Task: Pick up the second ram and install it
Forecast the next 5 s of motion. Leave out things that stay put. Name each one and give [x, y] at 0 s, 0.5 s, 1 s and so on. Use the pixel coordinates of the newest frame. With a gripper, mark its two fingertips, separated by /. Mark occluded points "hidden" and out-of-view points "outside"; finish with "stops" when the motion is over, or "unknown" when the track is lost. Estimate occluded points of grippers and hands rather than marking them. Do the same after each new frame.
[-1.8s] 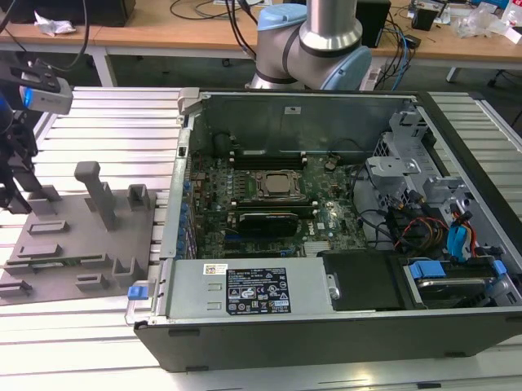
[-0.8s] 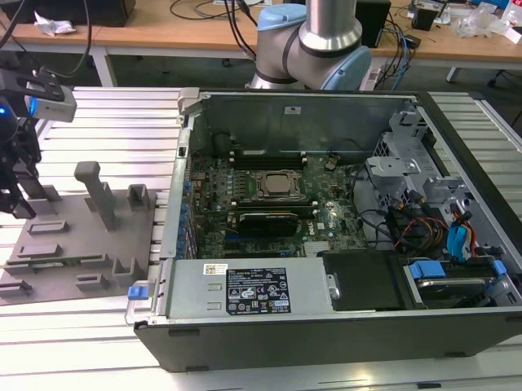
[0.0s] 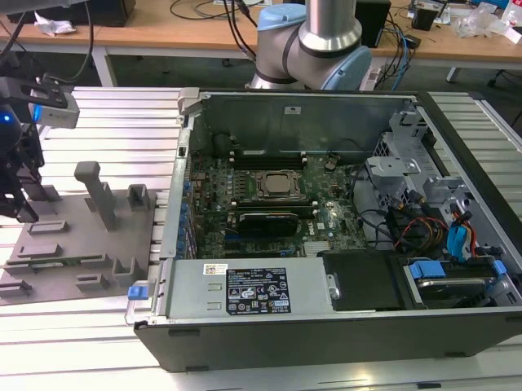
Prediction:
gripper: [33, 206]/[23, 225] [36, 210]/[27, 229] [38, 213]/[29, 232] [40, 215]/[31, 235] [41, 218]/[33, 237] [43, 220]/[35, 239] [45, 223]/[36, 242] [47, 225]/[38, 244] [48, 227]/[40, 246] [49, 229]/[41, 248] [48, 235]/[40, 254]

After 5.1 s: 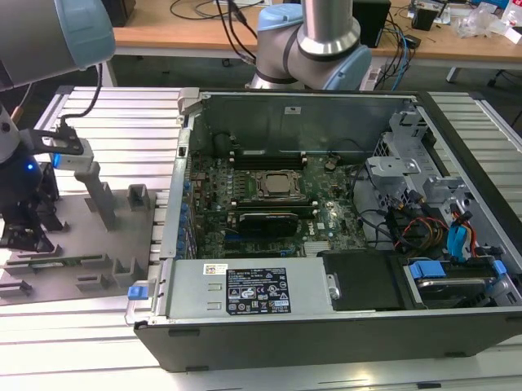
gripper: [47, 237]/[39, 257] [47, 248]/[39, 268] [51, 253]/[43, 273] [55, 258]/[47, 277] [56, 259]/[49, 278] [53, 267]/[52, 271] stops

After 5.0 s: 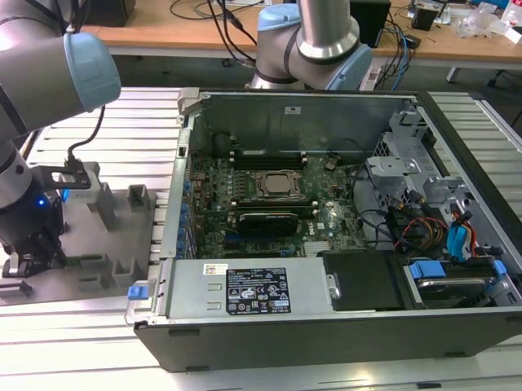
green RAM stick: [57, 263] [54, 260] [51, 257] [47, 252] [44, 248] [40, 242] [37, 238] [35, 235] [32, 231] [29, 227] [25, 223]
gripper: [53, 267]/[52, 269] [50, 265]/[49, 267] [47, 261]/[46, 263] [43, 257]/[42, 259] [39, 252]/[38, 254] [34, 247]/[33, 249] [31, 244]/[30, 246] [29, 241]/[28, 243] [25, 237]/[24, 240] [22, 233]/[21, 236] [18, 229]/[17, 232]

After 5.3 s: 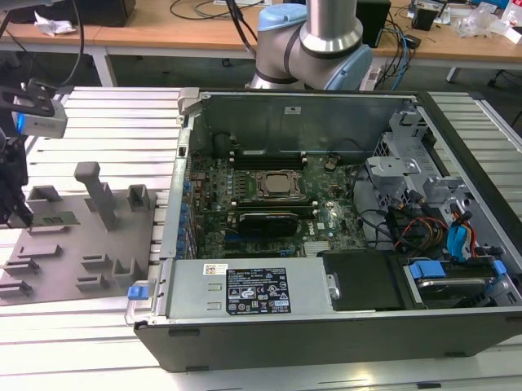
green RAM stick: [23, 220] [20, 216] [17, 212] [15, 209] [12, 206] [11, 203] [8, 199] [4, 195] [0, 189] [0, 183] [0, 175]
gripper: [16, 227]/[15, 229] [12, 223]/[11, 225] [10, 220]/[8, 222] [7, 217]/[6, 219] [3, 212]/[2, 215] [0, 209]/outside outside outside outside outside outside

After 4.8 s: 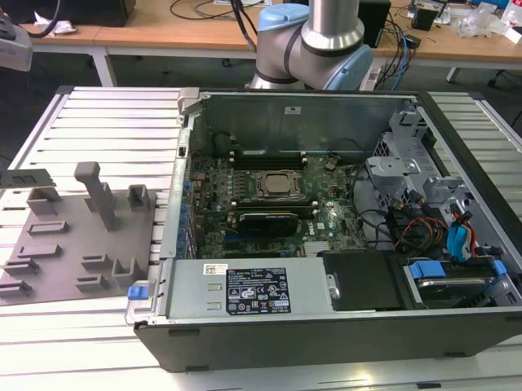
green RAM stick: [0, 179] [0, 169] [0, 161] [0, 154] [0, 153] [8, 153] [27, 153] [46, 153] [65, 153] [84, 152] [100, 152]
gripper: outside outside outside outside outside outside [7, 161]/[5, 164] [30, 161]/[29, 163] [60, 161]/[59, 163] [81, 160]/[81, 163] [100, 160]/[99, 163]

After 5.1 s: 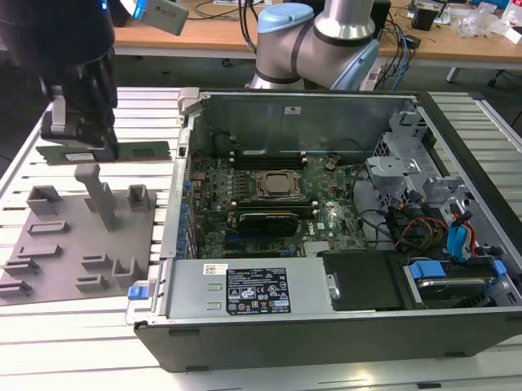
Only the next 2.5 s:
green RAM stick: [104, 152] [141, 152] [167, 152] [184, 152] [204, 152] [224, 152]
gripper: [103, 160]/[102, 163] [137, 160]/[137, 162] [169, 159]/[169, 162] [183, 159]/[182, 162] [201, 159]/[201, 162] [217, 159]/[217, 162]

